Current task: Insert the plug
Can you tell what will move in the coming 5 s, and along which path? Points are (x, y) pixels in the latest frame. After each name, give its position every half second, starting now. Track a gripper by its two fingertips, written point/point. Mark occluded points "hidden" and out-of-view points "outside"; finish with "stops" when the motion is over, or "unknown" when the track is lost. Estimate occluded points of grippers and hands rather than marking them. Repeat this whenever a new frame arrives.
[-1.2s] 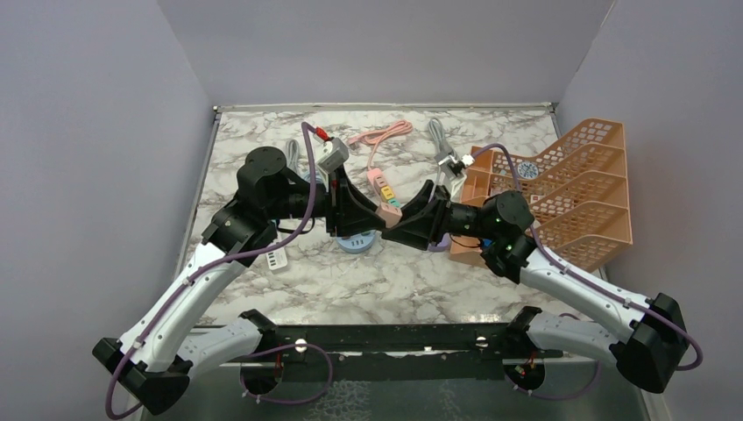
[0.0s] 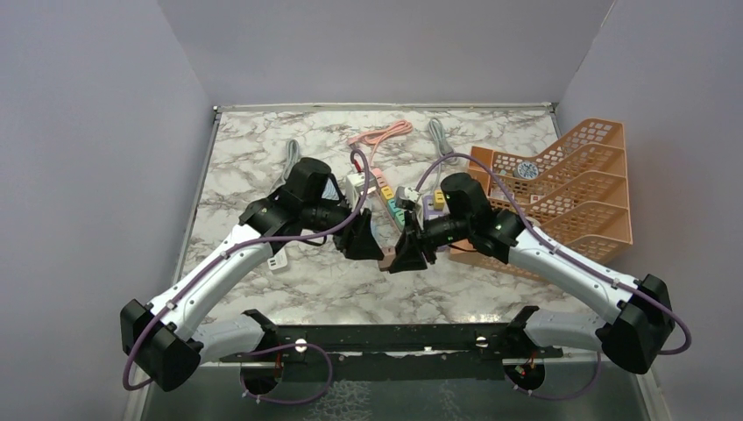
pink plug adapter: (387, 258) (387, 263) (387, 264) (380, 251) (367, 234) hidden hidden hidden hidden hidden hidden
robot's left gripper: (377, 243)/(384, 254) (382, 252)/(388, 264) (385, 257)/(388, 267) (385, 257)/(387, 263) (341, 220)/(349, 223) (291, 219)/(300, 217) (270, 230)/(278, 227) stops
robot's right gripper: (389, 268)/(389, 260) (389, 274)/(388, 266) (389, 275)/(388, 267) (388, 273)/(387, 264) (395, 241)/(409, 225) (431, 218)/(451, 214) (449, 224)/(470, 224) (451, 232)/(472, 233) stops

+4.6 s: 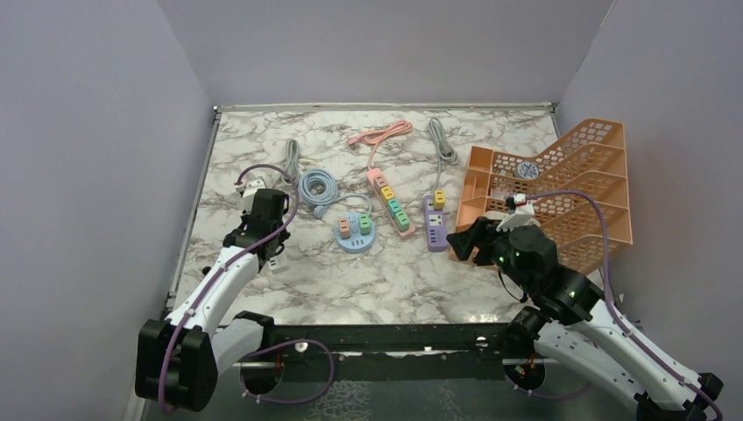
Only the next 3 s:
robot's left gripper: (269, 232)/(276, 229) (268, 236)/(276, 232) (271, 232)/(279, 228) (276, 229)/(283, 225) (276, 224)/(286, 220) (264, 220)/(297, 207) (267, 207)/(302, 201)
robot's right gripper: (449, 235)/(470, 235) (449, 235)/(470, 236) (450, 235)/(470, 235) (450, 235)/(471, 235) (450, 235)/(471, 235) (451, 235)/(480, 237) (473, 242)/(508, 250)

